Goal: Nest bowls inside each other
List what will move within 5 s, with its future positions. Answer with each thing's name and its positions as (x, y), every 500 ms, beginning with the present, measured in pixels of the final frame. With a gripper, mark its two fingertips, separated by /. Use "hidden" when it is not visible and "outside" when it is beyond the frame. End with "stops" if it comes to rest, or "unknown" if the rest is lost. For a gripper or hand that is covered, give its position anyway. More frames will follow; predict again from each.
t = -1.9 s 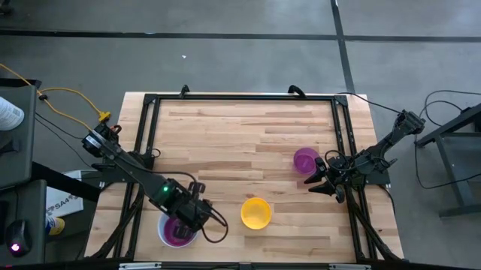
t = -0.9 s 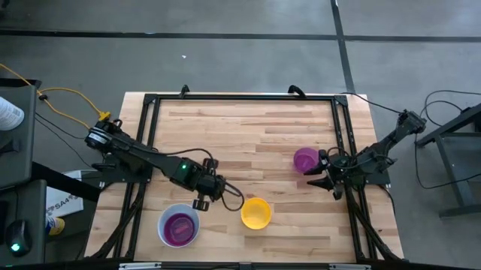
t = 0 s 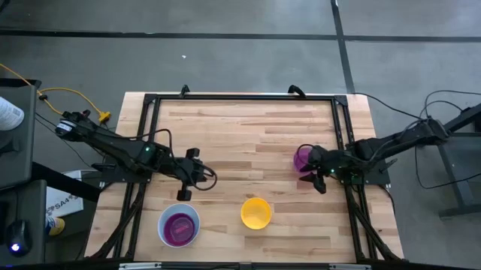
translucent pink bowl: (306, 160) (306, 160) (306, 160) (306, 160) (305, 160) (304, 163) (284, 173) (266, 182) (259, 190) (249, 197) (238, 207)
robot's left gripper: (207, 179)/(206, 180) (205, 179)/(205, 180) (200, 176)/(200, 177) (199, 174)/(199, 175) (199, 174)/(198, 175) (199, 174)/(198, 175) (198, 174)/(198, 175) (197, 177)/(197, 178) stops
robot's right gripper: (298, 179)/(299, 172) (302, 179)/(304, 172) (305, 175)/(307, 168) (306, 176)/(308, 169) (304, 176)/(305, 174) (300, 176)/(300, 176) (286, 179)/(286, 179) (270, 198)/(270, 198) (267, 208)/(267, 208) (260, 211)/(260, 211) (251, 223)/(251, 223)

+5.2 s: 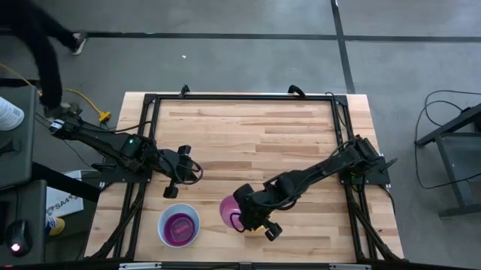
translucent pink bowl: (234, 211) (232, 217) (233, 208) (230, 204) (229, 202) (229, 202) (229, 203) (229, 203) (229, 204) (229, 204) (231, 207)
robot's left gripper: (197, 179)/(197, 180) (197, 190)/(196, 191) (203, 185)/(203, 186) (209, 191)/(208, 192) (211, 196)/(210, 197) (213, 201)/(212, 202) (214, 201)/(213, 202) (214, 201)/(213, 202) (215, 200)/(211, 204) (214, 204)/(210, 208) (217, 205)/(213, 210)
robot's right gripper: (246, 224)/(246, 224) (247, 229)/(247, 229) (246, 219)/(246, 219) (243, 213)/(243, 213) (242, 213)/(242, 213) (242, 214)/(242, 214) (242, 215)/(242, 214) (242, 215)/(242, 214) (242, 214)/(242, 214) (244, 214)/(244, 214) (245, 218)/(245, 218)

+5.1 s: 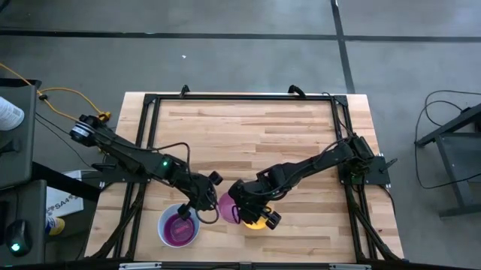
robot's right gripper: (246, 218)/(246, 218) (247, 219)/(247, 219) (247, 219)/(247, 219) (246, 219)/(246, 219) (246, 219)/(246, 219) (245, 219)/(244, 218) (246, 222)/(241, 217) (244, 220)/(239, 214) (243, 218)/(238, 213) stops

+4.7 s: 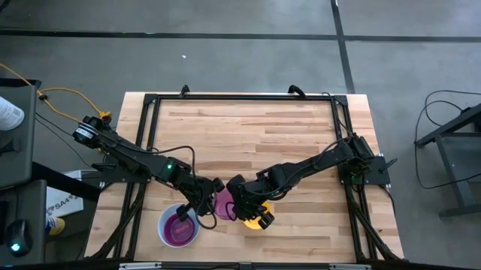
translucent pink bowl: (225, 203) (225, 202) (225, 201) (225, 201) (225, 201) (225, 200) (224, 200) (222, 200) (220, 201) (218, 202) (207, 204)
robot's left gripper: (214, 211)/(214, 211) (216, 210)/(216, 210) (216, 210)/(216, 210) (216, 211)/(216, 211) (217, 211)/(217, 211) (216, 210)/(216, 210) (215, 208)/(215, 208) (215, 207)/(215, 207) (214, 206)/(214, 206) (206, 212)/(206, 212) (196, 216)/(196, 216)

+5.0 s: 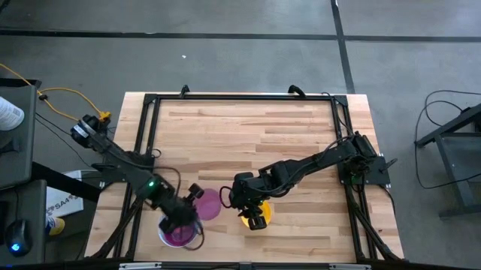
translucent pink bowl: (207, 204) (192, 208) (185, 217) (179, 224) stops
robot's left gripper: (196, 216)/(196, 216) (183, 224)/(183, 224) (176, 235)/(176, 235) (172, 240)/(172, 240) (174, 238)/(174, 241) (179, 238)/(178, 242) (190, 217)/(190, 220) (193, 211)/(192, 214) (201, 200)/(200, 204) stops
robot's right gripper: (239, 216)/(237, 209) (238, 215)/(237, 207) (241, 208)/(240, 201) (241, 208)/(240, 201) (240, 209)/(239, 201) (240, 209)/(239, 201) (245, 208)/(245, 201) (251, 204)/(251, 198) (255, 204)/(256, 197) stops

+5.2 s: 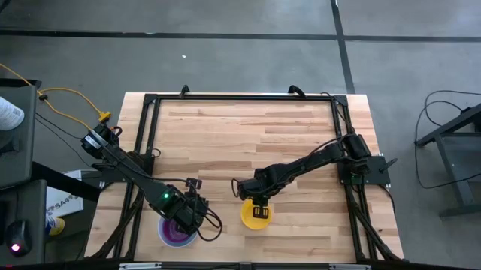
yellow bowl: (256, 213) (256, 214) (253, 214) (243, 203) (240, 201) stops
robot's left gripper: (200, 203)/(200, 206) (200, 203)/(200, 206) (200, 205)/(199, 208) (201, 210)/(200, 214) (206, 216)/(204, 219) (221, 207)/(219, 210) (224, 206)/(223, 209) (228, 203)/(226, 206) stops
robot's right gripper: (255, 202)/(255, 199) (255, 201)/(255, 201) (252, 199)/(252, 199) (244, 188)/(244, 188) (243, 187)/(243, 187) (241, 185)/(241, 185) stops

